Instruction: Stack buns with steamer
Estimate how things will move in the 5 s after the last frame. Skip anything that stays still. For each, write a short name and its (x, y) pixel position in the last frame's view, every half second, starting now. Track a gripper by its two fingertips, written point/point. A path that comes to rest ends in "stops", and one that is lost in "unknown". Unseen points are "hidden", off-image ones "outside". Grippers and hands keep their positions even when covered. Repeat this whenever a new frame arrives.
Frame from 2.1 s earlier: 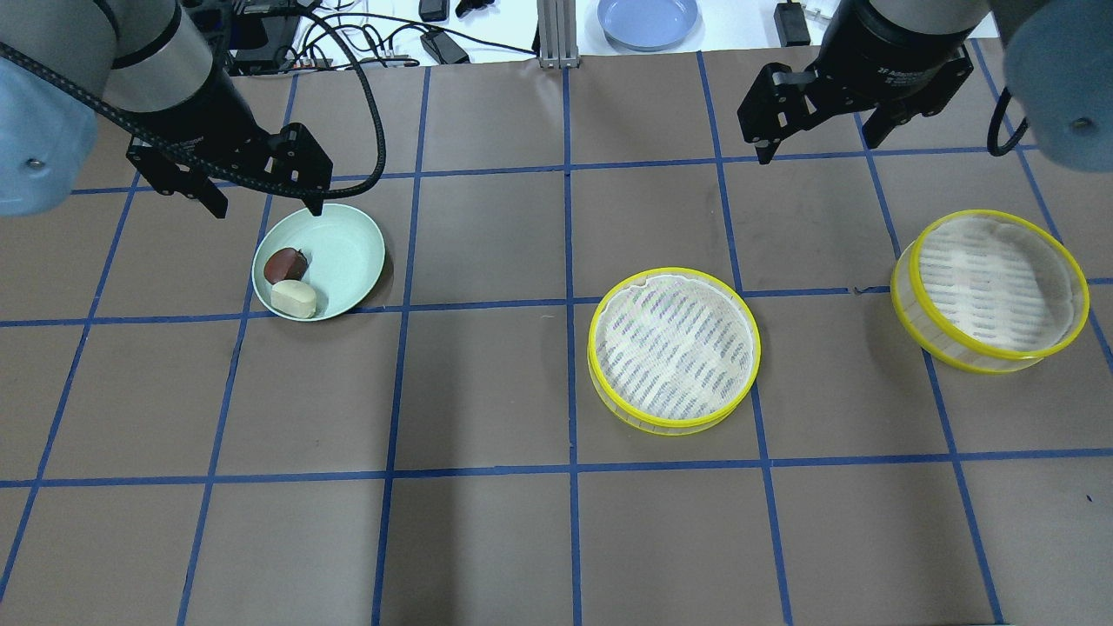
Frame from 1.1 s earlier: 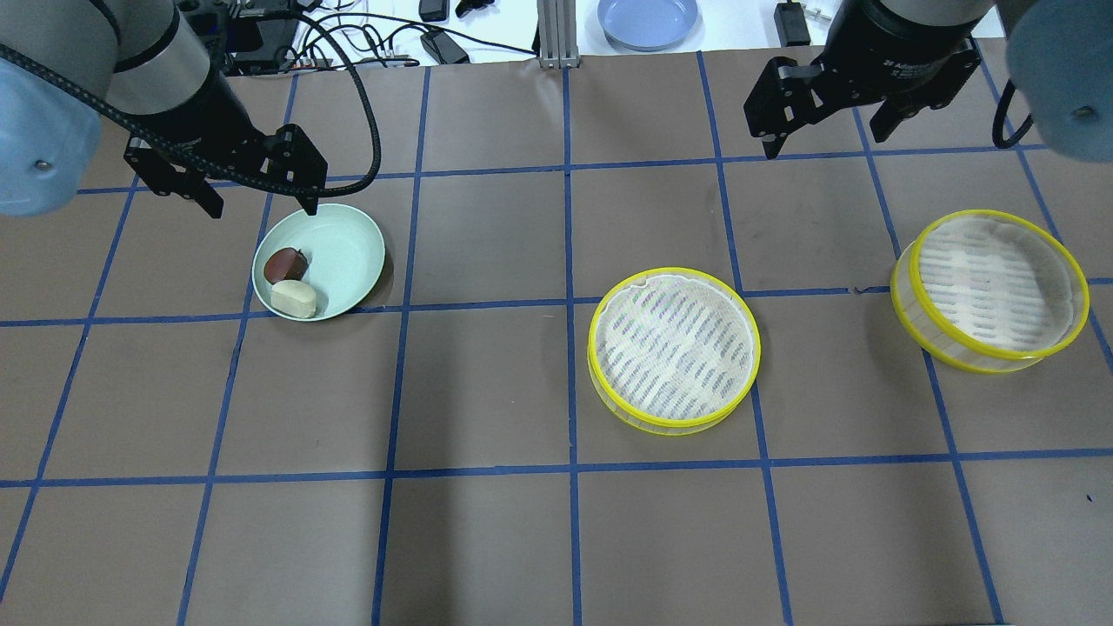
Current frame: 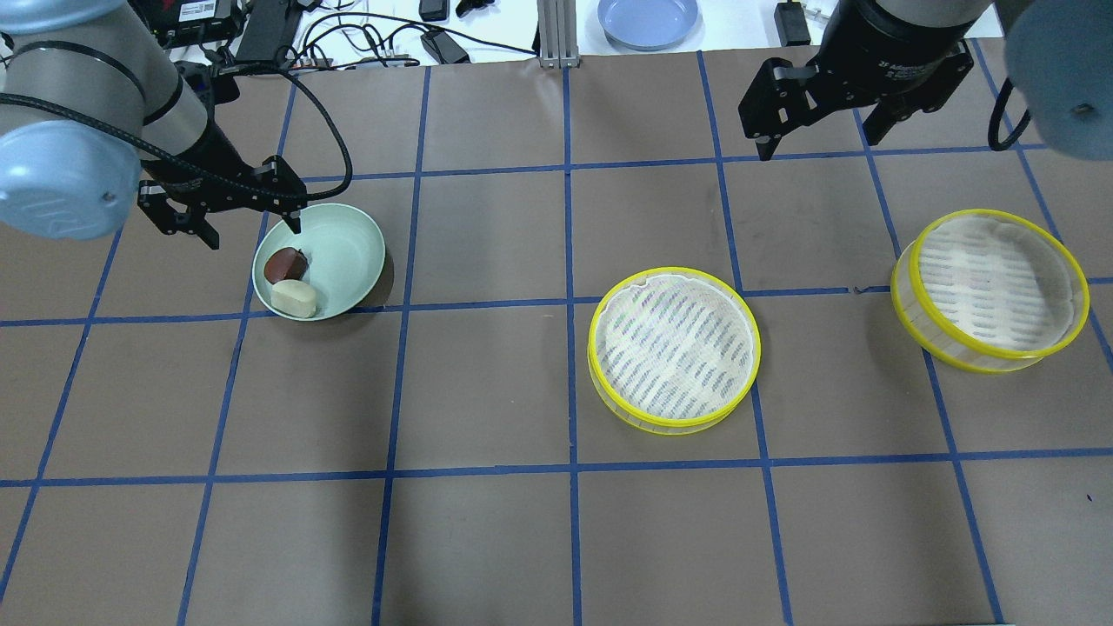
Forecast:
white bun: (294, 299) (294, 299) (294, 299) (295, 300) (295, 286) (315, 258) (430, 240) (564, 276) (621, 332) (628, 360) (624, 365)
yellow-rimmed steamer tray: (990, 290) (990, 290) (990, 290) (990, 290) (990, 290) (990, 290) (990, 290) (989, 291) (988, 295) (967, 296) (872, 284)
robot's left gripper: (222, 244)/(296, 230) (250, 280)/(314, 256) (267, 302)/(325, 279) (271, 305)/(319, 286) (290, 303)/(299, 300) (295, 250)/(301, 247) (433, 227)/(437, 225) (574, 276)/(578, 273) (619, 325)/(623, 323) (621, 355)/(650, 338) (564, 307)/(627, 275)
robot's right gripper: (764, 151)/(862, 139) (810, 159)/(904, 151) (903, 171)/(990, 162) (913, 177)/(998, 168) (959, 197)/(1036, 185) (1011, 234)/(1073, 216) (1022, 271)/(1077, 248) (1034, 277)/(1078, 257) (1056, 276)/(1062, 273) (1059, 272)/(1065, 270) (947, 265)/(954, 264)

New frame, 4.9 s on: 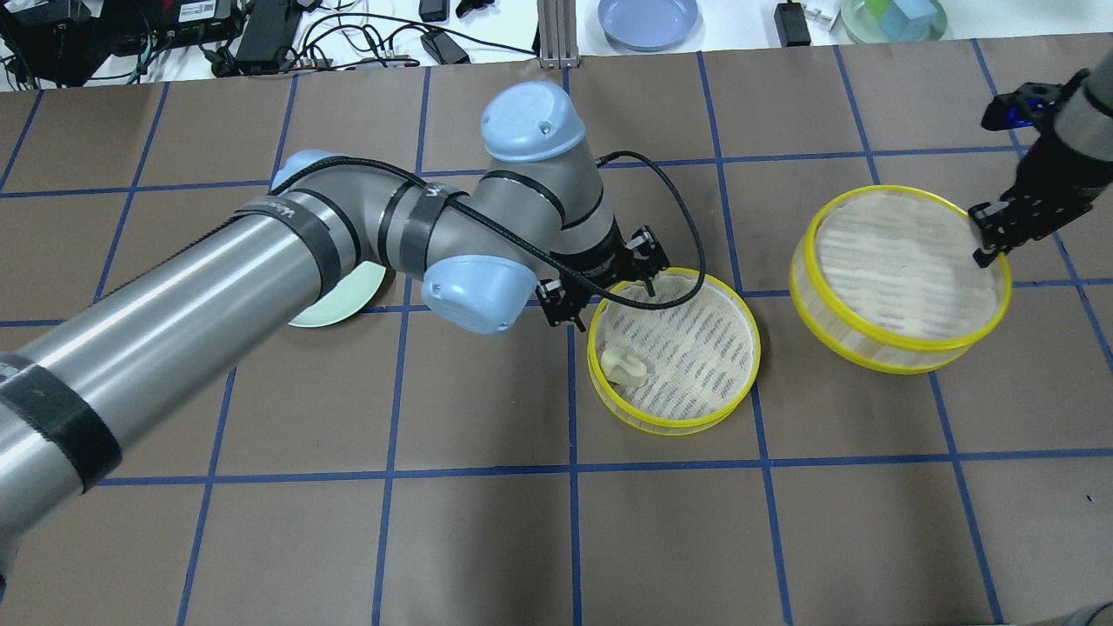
brown bun: hidden (287, 270) (287, 270) (287, 270) (287, 270) (289, 268) (293, 265) (367, 265) (495, 266) (616, 270) (626, 311)
yellow-rimmed steamer tray: (901, 278) (769, 306) (700, 316) (680, 326) stops
robot's left gripper: (585, 327)/(647, 295) (449, 252)/(514, 232) (324, 230)/(390, 229) (264, 230)/(321, 244) (260, 241)/(308, 259) (281, 259)/(324, 276) (295, 264)/(316, 272) (334, 224)/(343, 224) (476, 199)/(484, 196) (612, 263)/(620, 258) (612, 307)/(646, 290)
robot's right gripper: (981, 260)/(988, 259) (850, 292)/(857, 292) (775, 304)/(782, 303) (762, 311)/(768, 310) (760, 317)/(767, 316) (753, 311)/(768, 309) (732, 201)/(808, 197) (749, 114)/(844, 112) (776, 125)/(875, 118) stops

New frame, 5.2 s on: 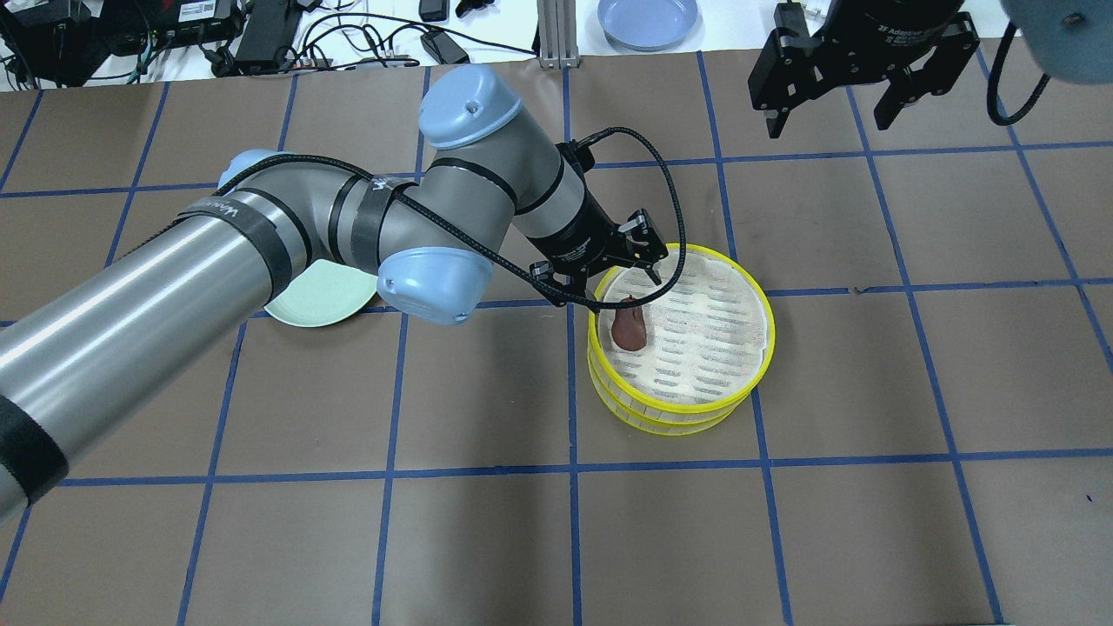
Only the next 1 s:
robot's left gripper: (599, 305)/(652, 281) (506, 248)/(571, 223) (359, 193)/(432, 184)

